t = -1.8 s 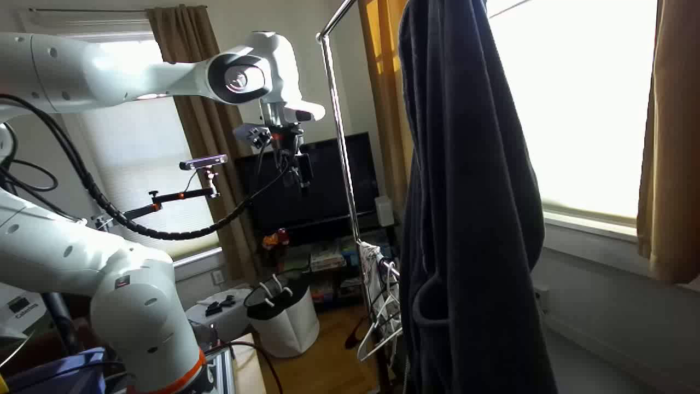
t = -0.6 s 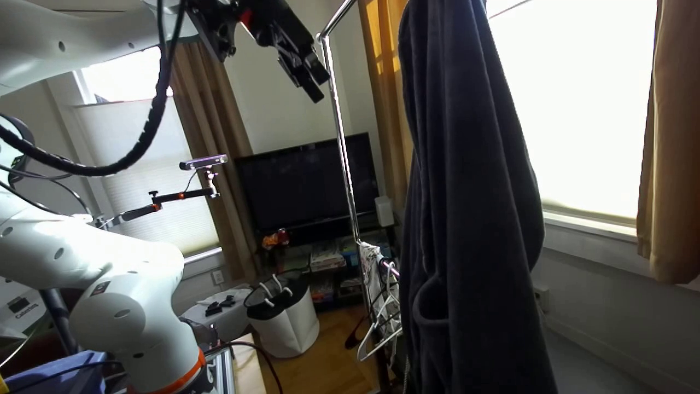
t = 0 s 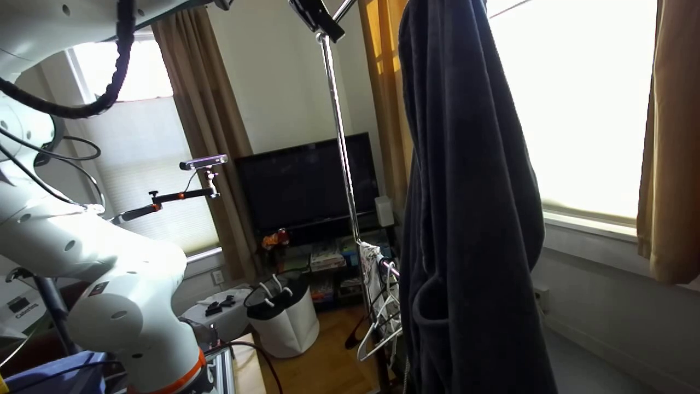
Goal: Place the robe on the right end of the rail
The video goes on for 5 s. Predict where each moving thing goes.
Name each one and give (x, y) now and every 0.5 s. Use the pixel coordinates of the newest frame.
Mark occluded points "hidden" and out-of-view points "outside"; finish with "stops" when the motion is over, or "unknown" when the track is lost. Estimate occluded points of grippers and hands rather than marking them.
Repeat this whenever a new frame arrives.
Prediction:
dark gray robe: (470, 213) (470, 213) (470, 213) (470, 213) (470, 213) (470, 213) (470, 213) (450, 203) (451, 204) (473, 214) (470, 210)

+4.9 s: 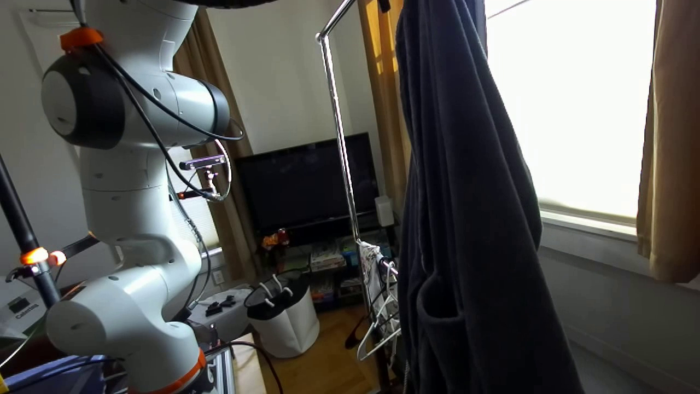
dark gray robe: (474, 211) (448, 203) (422, 194) (393, 186) (320, 190) (273, 195) (277, 198) (301, 199) (323, 199) (339, 197) (340, 196)

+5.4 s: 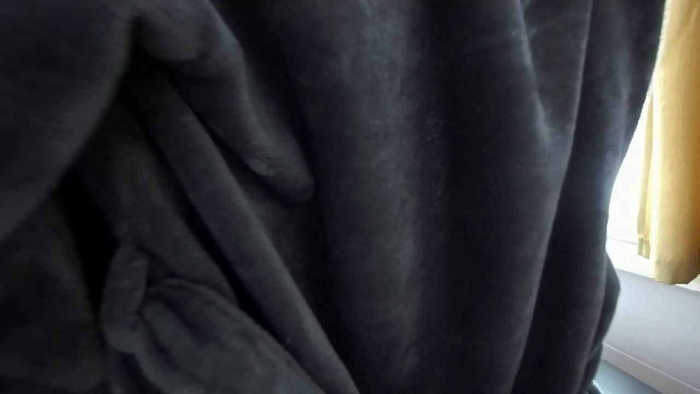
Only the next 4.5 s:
dark gray robe: (312, 192) (337, 197) (325, 199) (291, 202) (298, 200) (380, 198) (428, 204) (454, 206) (479, 207) (505, 208)

